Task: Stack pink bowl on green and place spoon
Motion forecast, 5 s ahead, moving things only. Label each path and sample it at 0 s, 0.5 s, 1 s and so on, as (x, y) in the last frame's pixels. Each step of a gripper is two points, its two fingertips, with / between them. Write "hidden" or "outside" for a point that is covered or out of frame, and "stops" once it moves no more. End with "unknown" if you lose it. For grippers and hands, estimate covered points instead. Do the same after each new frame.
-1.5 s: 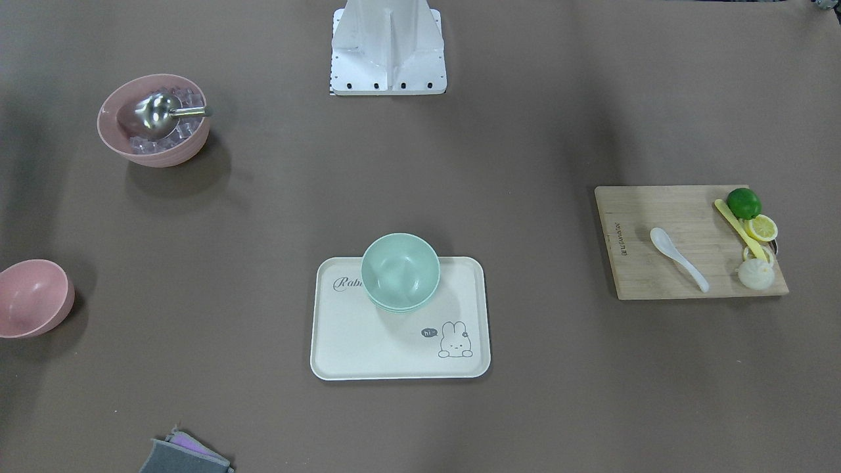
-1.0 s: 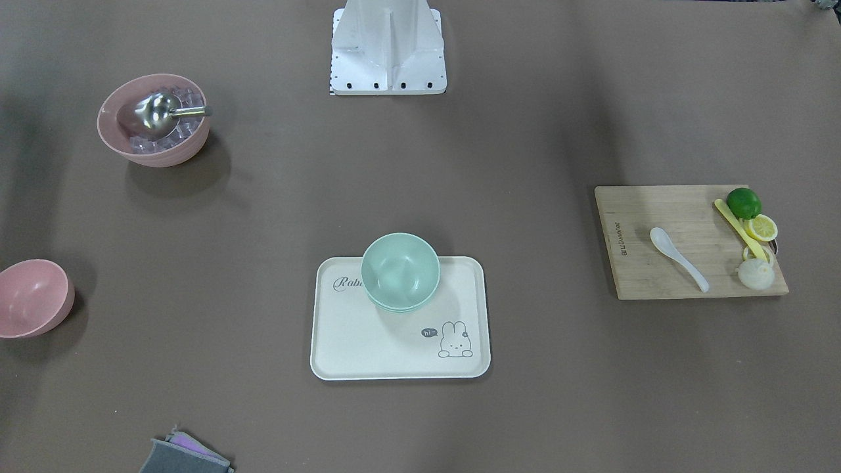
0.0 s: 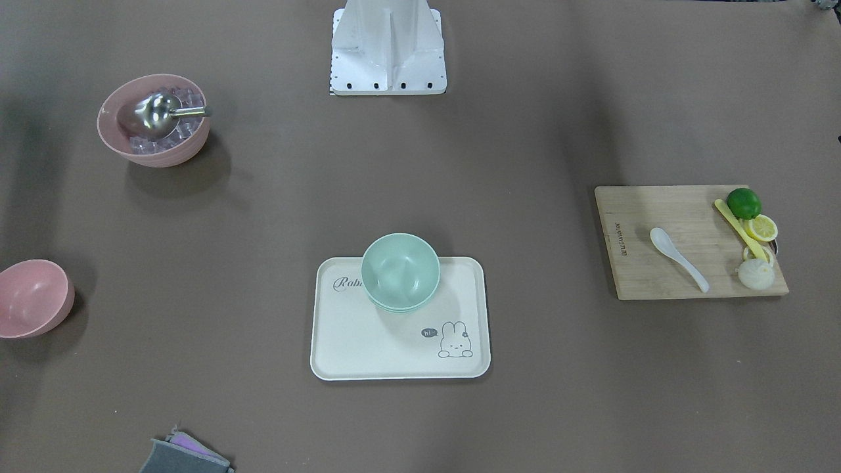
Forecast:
small pink bowl: (32, 298) (32, 298) (32, 298) (32, 298) (32, 298) (58, 292) (172, 265) (286, 238) (346, 219) (384, 203) (400, 204)
robot's left gripper: outside outside outside/(824, 158) (837, 170)/(795, 171) (833, 173)/(791, 174) (815, 176)/(774, 179) (749, 201)/(713, 212) (721, 236)/(694, 248) (695, 248)/(670, 260) (685, 257)/(668, 264) (668, 262)/(666, 263)
robot's right gripper: outside outside outside outside (20, 291)/outside (19, 292)/(8, 291) (74, 299)/(72, 299) (250, 245)/(248, 245) (349, 203)/(347, 203) (369, 197)/(367, 197) (370, 206)/(367, 206)

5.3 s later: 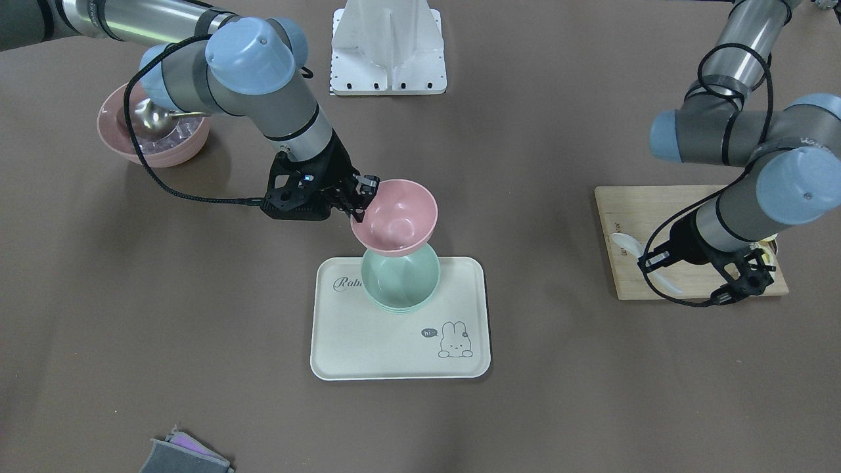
small pink bowl: (394, 217) (397, 238) (399, 258) (401, 269) stops
white spoon: (645, 261) (588, 247) (531, 233) (483, 233) (447, 248) (410, 263) (416, 270) (422, 275) stops
robot's left gripper: (646, 264)/(643, 265) (598, 254)/(595, 256) (546, 241)/(544, 242) (480, 229)/(477, 231) (436, 259)/(433, 260) (417, 268)/(414, 269) (430, 263)/(400, 274) (508, 242)/(467, 247) (662, 228)/(619, 225) (810, 208)/(760, 198) outside/(831, 164)
robot's right gripper: (362, 221)/(360, 221) (363, 246)/(361, 245) (373, 262)/(365, 261) (358, 268)/(316, 265) (199, 263)/(153, 264) (154, 263)/(109, 264) (141, 265)/(98, 266) (93, 268)/(48, 271) outside outside outside

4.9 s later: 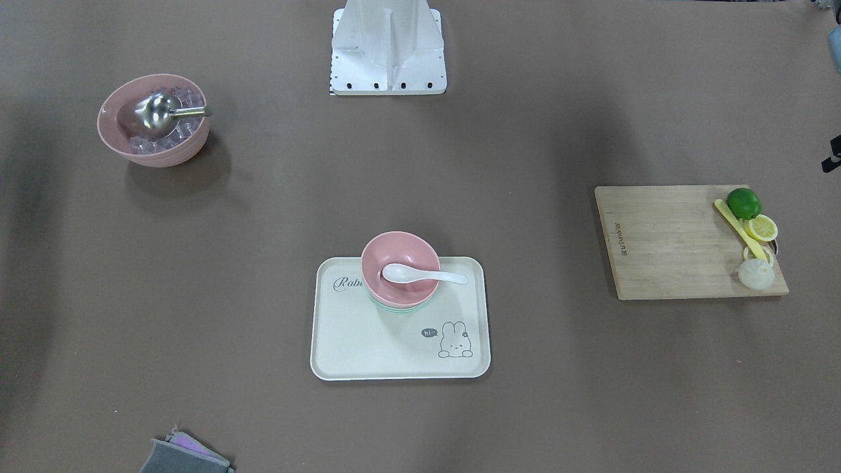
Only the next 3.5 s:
robot's left gripper: outside/(828, 169) outside/(833, 158) outside outside stops

